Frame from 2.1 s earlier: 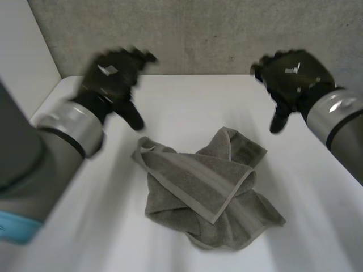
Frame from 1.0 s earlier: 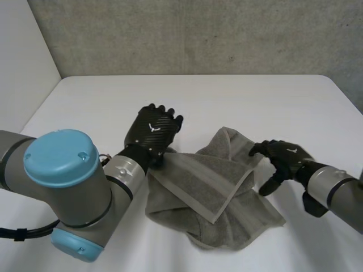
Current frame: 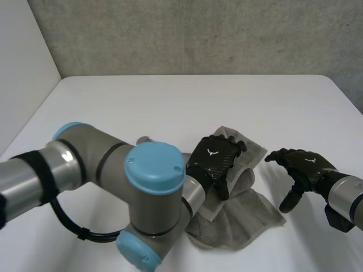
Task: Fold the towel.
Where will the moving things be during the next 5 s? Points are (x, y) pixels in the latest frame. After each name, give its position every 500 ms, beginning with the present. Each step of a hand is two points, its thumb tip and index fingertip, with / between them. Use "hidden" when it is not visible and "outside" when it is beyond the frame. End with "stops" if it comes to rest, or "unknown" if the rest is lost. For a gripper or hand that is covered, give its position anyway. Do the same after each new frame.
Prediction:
gray towel: (205, 188) (199, 190) (194, 191) (189, 191) (185, 189) (183, 166) (182, 143) (178, 136) (177, 138) (176, 137) (174, 121)
left robot hand: (225, 197)/(244, 148) (173, 188)/(190, 148) (122, 178)/(136, 148) (88, 168)/(101, 143) (81, 156)/(94, 130) (84, 152)/(95, 128) (87, 148)/(96, 127) (76, 142)/(84, 122) (71, 142)/(80, 122) (71, 142)/(80, 122) (74, 129)/(82, 109)
right robot hand: (284, 210)/(267, 159) (256, 197)/(235, 149) (228, 184)/(204, 138) (211, 176)/(189, 135) (210, 173)/(198, 144) (224, 174)/(210, 149) (237, 176)/(223, 153) (249, 175)/(242, 151) (251, 176)/(247, 156) (247, 167)/(242, 151) (252, 145)/(245, 127)

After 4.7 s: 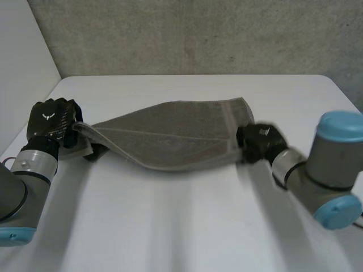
gray towel: (176, 135) (173, 112) (171, 88) (173, 91) (182, 138) (181, 140) (183, 138) (188, 134) (191, 133) (192, 134) (197, 144)
left robot hand: (71, 142)/(80, 122) (75, 120)/(83, 101) (78, 99)/(86, 79) (85, 105)/(94, 84) (96, 173)/(114, 135) (111, 187)/(135, 142) (115, 177)/(135, 141) (108, 159)/(121, 135) (99, 155)/(106, 137) (87, 160)/(92, 143) (71, 167)/(79, 149)
right robot hand: (245, 161)/(240, 145) (257, 135)/(248, 115) (268, 109)/(255, 85) (276, 115)/(259, 90) (278, 176)/(261, 154) (283, 178)/(268, 156) (292, 167)/(280, 148) (305, 152)/(295, 137) (312, 150)/(302, 138) (315, 157)/(306, 147) (332, 155)/(321, 146)

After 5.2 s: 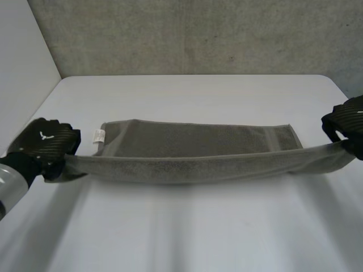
gray towel: (201, 152) (197, 150) (193, 46) (199, 118) (201, 152) (199, 138) (197, 144) (197, 146) (212, 148) (216, 152) (192, 151)
left robot hand: (61, 172)/(75, 150) (85, 125)/(94, 111) (71, 52)/(79, 29) (68, 131)/(79, 116) (75, 158)/(88, 145) (98, 118)/(107, 102) (99, 143)/(109, 101) (101, 152)/(108, 99) (101, 153)/(106, 98) (101, 154)/(108, 98) (104, 153)/(111, 97)
right robot hand: (348, 148)/(335, 141) (307, 126)/(296, 112) (327, 48)/(316, 31) (342, 126)/(330, 115) (335, 152)/(322, 142) (301, 113)/(289, 97) (306, 155)/(287, 123) (308, 168)/(291, 140) (320, 143)/(308, 123) (261, 136)/(249, 115) (151, 165)/(137, 145)

